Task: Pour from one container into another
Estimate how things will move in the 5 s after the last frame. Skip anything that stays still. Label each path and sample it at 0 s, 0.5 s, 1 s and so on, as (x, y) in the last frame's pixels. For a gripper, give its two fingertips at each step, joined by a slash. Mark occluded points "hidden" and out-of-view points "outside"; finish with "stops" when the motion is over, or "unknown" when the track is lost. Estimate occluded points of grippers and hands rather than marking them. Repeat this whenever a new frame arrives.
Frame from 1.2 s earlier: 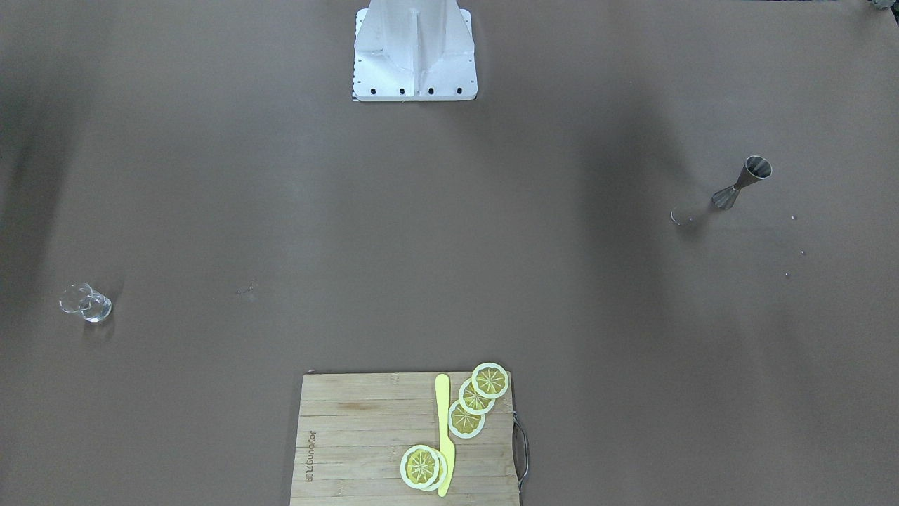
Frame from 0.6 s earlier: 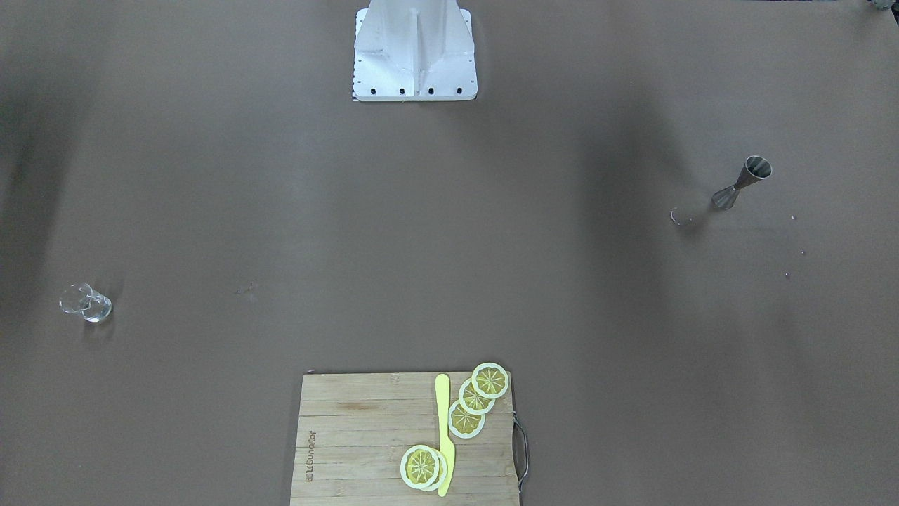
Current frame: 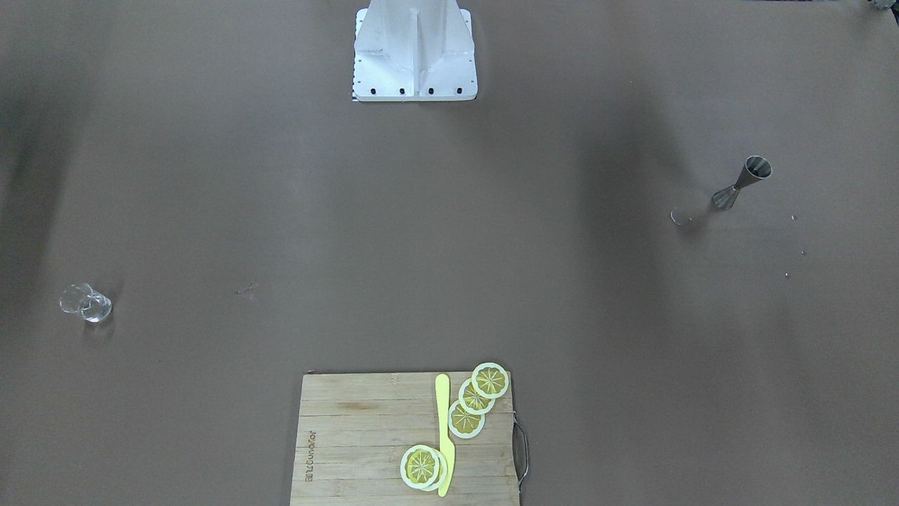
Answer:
robot's left gripper: outside outside outside outside outside outside outside outside outside/(874, 122) outside/(848, 122) outside/(841, 120)
robot's right gripper: outside outside outside outside outside outside outside outside outside outside (23, 266)/outside

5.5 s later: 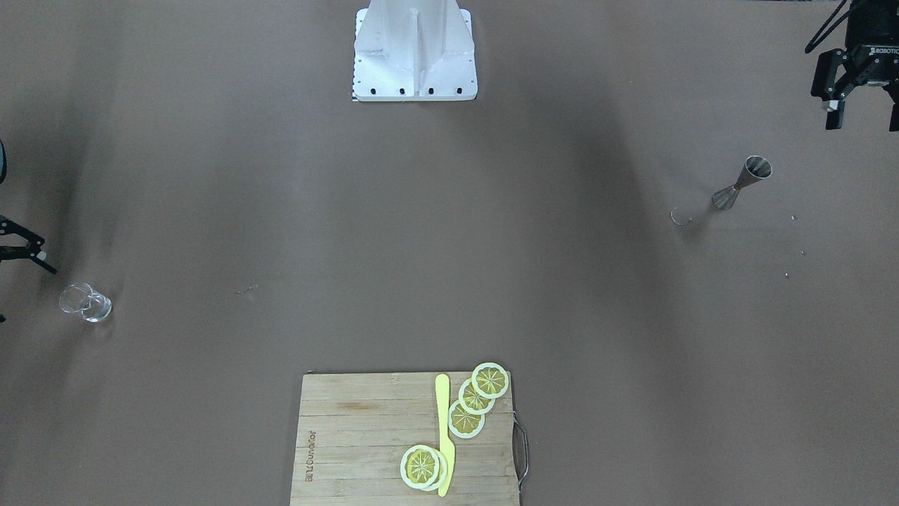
robot's left gripper: (897, 132)/(837, 131) (884, 141)/(825, 138) (861, 152)/(805, 148) (831, 167)/(777, 162) (809, 179)/(758, 175) (796, 180)/(745, 176) (787, 182)/(738, 178) (780, 186)/(732, 182) (772, 191)/(725, 187) (769, 192)/(725, 189) (762, 195)/(720, 192)
robot's right gripper: (56, 271)/(9, 314) (84, 269)/(40, 310) (90, 272)/(48, 311) (89, 277)/(45, 313) (85, 279)/(39, 316) (84, 274)/(38, 312) (103, 277)/(57, 315) (102, 276)/(57, 313) (97, 280)/(53, 316) (100, 285)/(57, 319) (109, 285)/(67, 319)

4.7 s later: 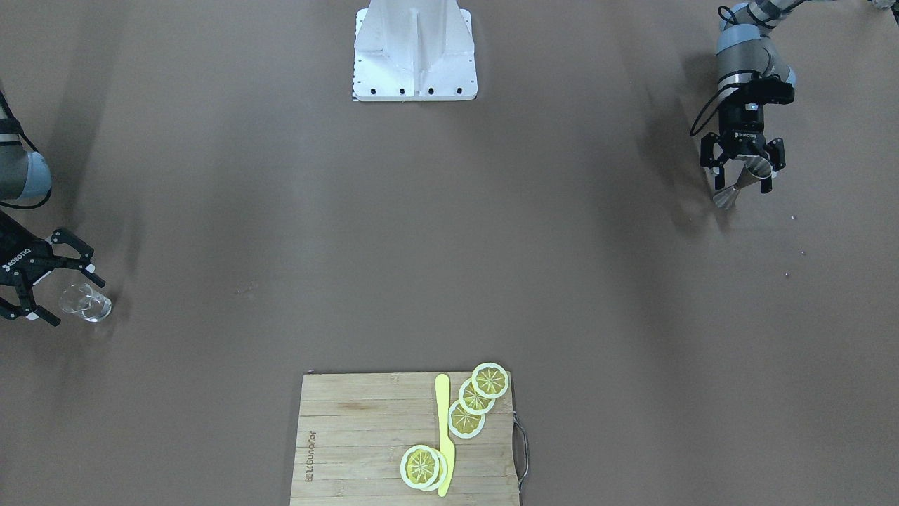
small clear glass cup: (86, 302) (86, 302) (86, 302) (86, 302) (86, 302) (81, 307) (72, 315) (63, 321) (49, 317) (26, 307) (7, 295)
steel double-cone jigger: (742, 183) (742, 183) (742, 183) (742, 183) (742, 183) (742, 182) (742, 181) (742, 180) (745, 175) (747, 167) (743, 156)
robot's left gripper: (766, 193)/(722, 190) (761, 197)/(719, 193) (757, 199)/(721, 196) (752, 200)/(727, 197) (750, 200)/(730, 198) (748, 201)/(732, 199) (747, 200)/(733, 198) (746, 200)/(735, 198) (746, 198)/(736, 197) (750, 189)/(740, 188) (742, 179)/(731, 178)
robot's right gripper: (105, 285)/(62, 320) (111, 284)/(70, 318) (118, 284)/(80, 316) (117, 288)/(84, 317) (111, 296)/(77, 323) (106, 300)/(77, 322) (102, 304)/(74, 325) (88, 318)/(60, 343) (83, 316)/(56, 343) (61, 297)/(35, 326) (16, 283)/outside

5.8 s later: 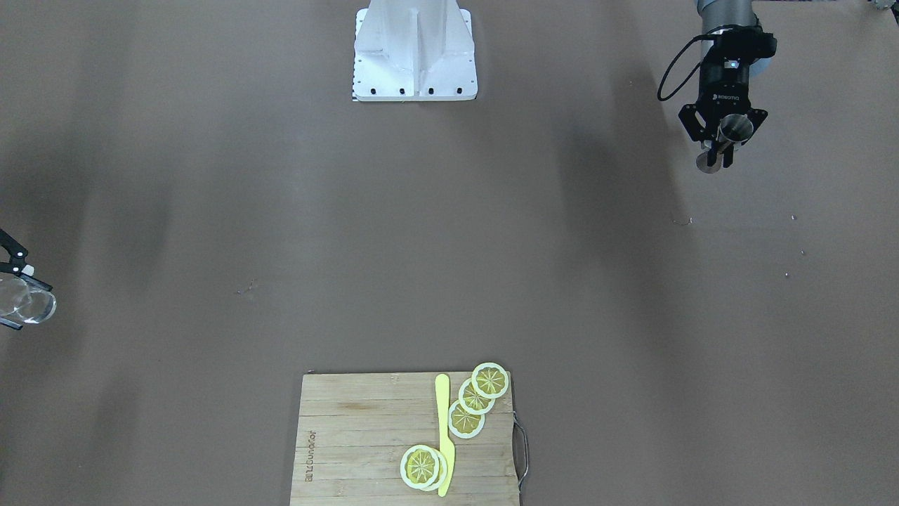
small clear glass cup: (22, 301) (83, 298) (145, 296) (175, 284) (198, 271) (219, 258) (233, 243) (232, 221) (227, 212) (219, 213) (209, 234)
steel double-cone jigger: (725, 142) (713, 149) (702, 156) (677, 189) (649, 228) (608, 271) (535, 309) (441, 303) (378, 297) (341, 293) (339, 289)
robot's left gripper: (727, 167)/(714, 165) (722, 170)/(708, 169) (705, 186)/(691, 186) (688, 212)/(673, 212) (664, 252)/(648, 252) (625, 310)/(609, 310) (556, 347)/(541, 347) (453, 335)/(440, 336) (386, 325)/(374, 326) (354, 321)/(343, 322) (352, 315)/(339, 316)
robot's right gripper: (55, 289)/(29, 321) (126, 285)/(104, 318) (185, 288)/(166, 321) (208, 274)/(188, 307) (228, 264)/(207, 297) (250, 251)/(230, 284) (265, 237)/(244, 271) (261, 211)/(240, 244) (257, 209)/(235, 243) (248, 210)/(226, 245) (236, 231)/(212, 269)

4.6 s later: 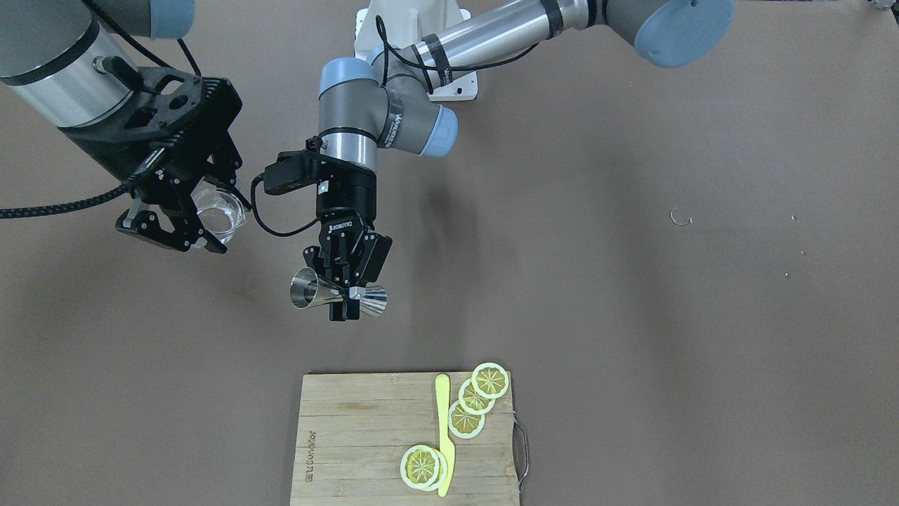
small clear glass cup: (218, 214) (208, 237) (224, 246) (243, 253) (252, 251) (247, 235) (244, 223) (248, 227) (252, 231) (256, 233) (259, 232)
steel double-cone jigger: (337, 292) (340, 289) (331, 282) (321, 275) (313, 270) (308, 267) stops
robot's left gripper: (352, 320)/(341, 321) (353, 315)/(341, 316) (353, 314)/(340, 315) (344, 308)/(331, 309) (323, 294)/(310, 295) stops
robot's right gripper: (246, 211)/(225, 247) (236, 234)/(212, 272) (244, 248)/(217, 287) (267, 248)/(241, 286) (272, 242)/(246, 280) (261, 219)/(235, 255) (260, 215)/(235, 250) (265, 219)/(241, 254) (269, 226)/(246, 261) (272, 225)/(249, 260) (272, 220)/(251, 255)

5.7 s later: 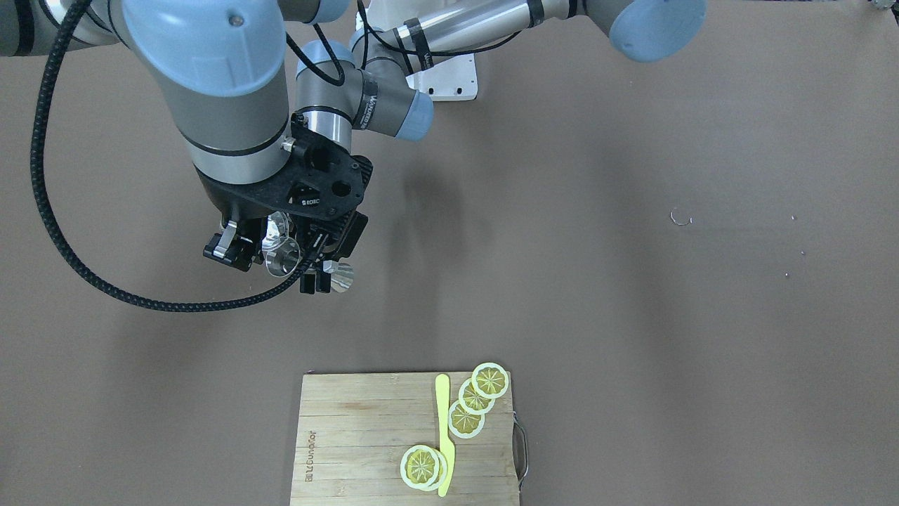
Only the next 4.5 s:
small clear glass cup: (264, 231) (253, 229) (246, 228) (247, 230) (248, 232) (249, 233) (250, 235) (249, 236) (239, 232) (230, 229)
robot's right gripper: (278, 220)/(257, 255) (271, 221)/(251, 257) (268, 216)/(248, 252) (269, 217)/(250, 253) (271, 221)/(254, 257) (271, 225)/(254, 262) (271, 226)/(254, 263) (272, 224)/(256, 261) (271, 219)/(255, 256) (248, 220)/(229, 258)

